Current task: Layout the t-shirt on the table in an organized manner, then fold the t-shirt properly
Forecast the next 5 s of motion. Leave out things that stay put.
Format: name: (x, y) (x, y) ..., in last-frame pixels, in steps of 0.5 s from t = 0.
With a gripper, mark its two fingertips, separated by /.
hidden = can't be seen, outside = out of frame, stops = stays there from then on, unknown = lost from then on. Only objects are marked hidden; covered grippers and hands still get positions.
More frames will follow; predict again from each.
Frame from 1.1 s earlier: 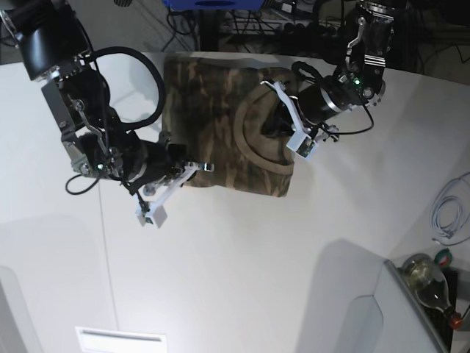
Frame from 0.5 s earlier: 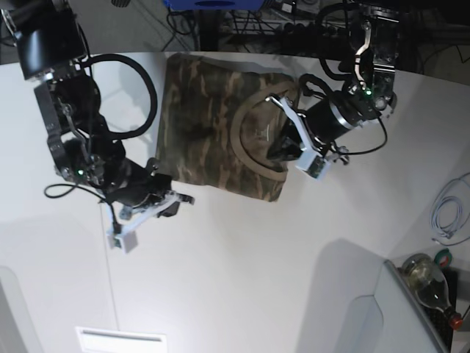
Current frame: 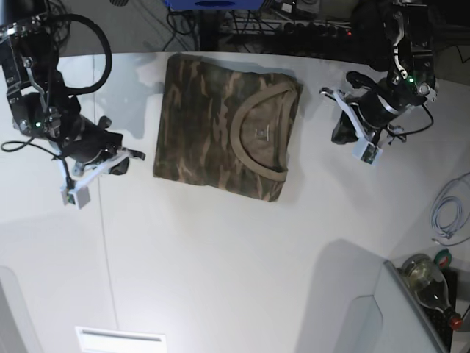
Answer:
camouflage t-shirt: (226, 126) (226, 126) (227, 126) (233, 126) (225, 129) (213, 128) (200, 127) (188, 132) (181, 130) (181, 133) (181, 135)
robot's left gripper: (334, 141)/(334, 141) (332, 155)/(298, 146) (286, 153)/(255, 144) (276, 151)/(271, 149) (254, 171)/(252, 165) (207, 170)/(207, 164) (199, 178)/(199, 172) (172, 186)/(173, 180) (169, 178)/(170, 172) (168, 190)/(172, 170) (167, 211)/(179, 175)
robot's right gripper: (124, 173)/(123, 173) (128, 157)/(128, 157) (127, 156)/(127, 156) (126, 153)/(125, 153) (112, 154)/(112, 153) (60, 136)/(59, 136) (61, 132)/(60, 131) (80, 115)/(80, 115) (78, 115)/(78, 114) (78, 115)/(78, 115) (78, 119)/(78, 119)

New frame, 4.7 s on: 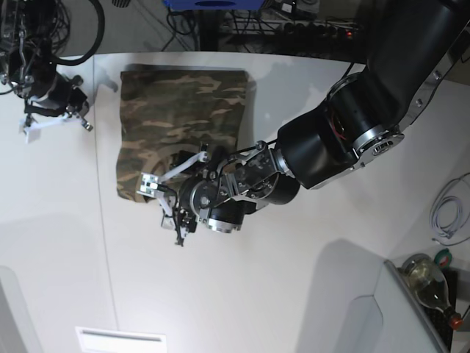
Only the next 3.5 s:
robot's left gripper: (167, 205)/(174, 175) (169, 219)/(176, 193) (199, 155)/(199, 154) (230, 142)/(230, 142) (225, 166)/(225, 166) (283, 202)/(283, 201) (323, 16)/(322, 15) outside
robot's right gripper: (78, 119)/(78, 118) (77, 122)/(77, 122) (77, 121)/(77, 121) (77, 121)/(77, 120) (78, 119)/(78, 119) (57, 130)/(57, 130) outside outside

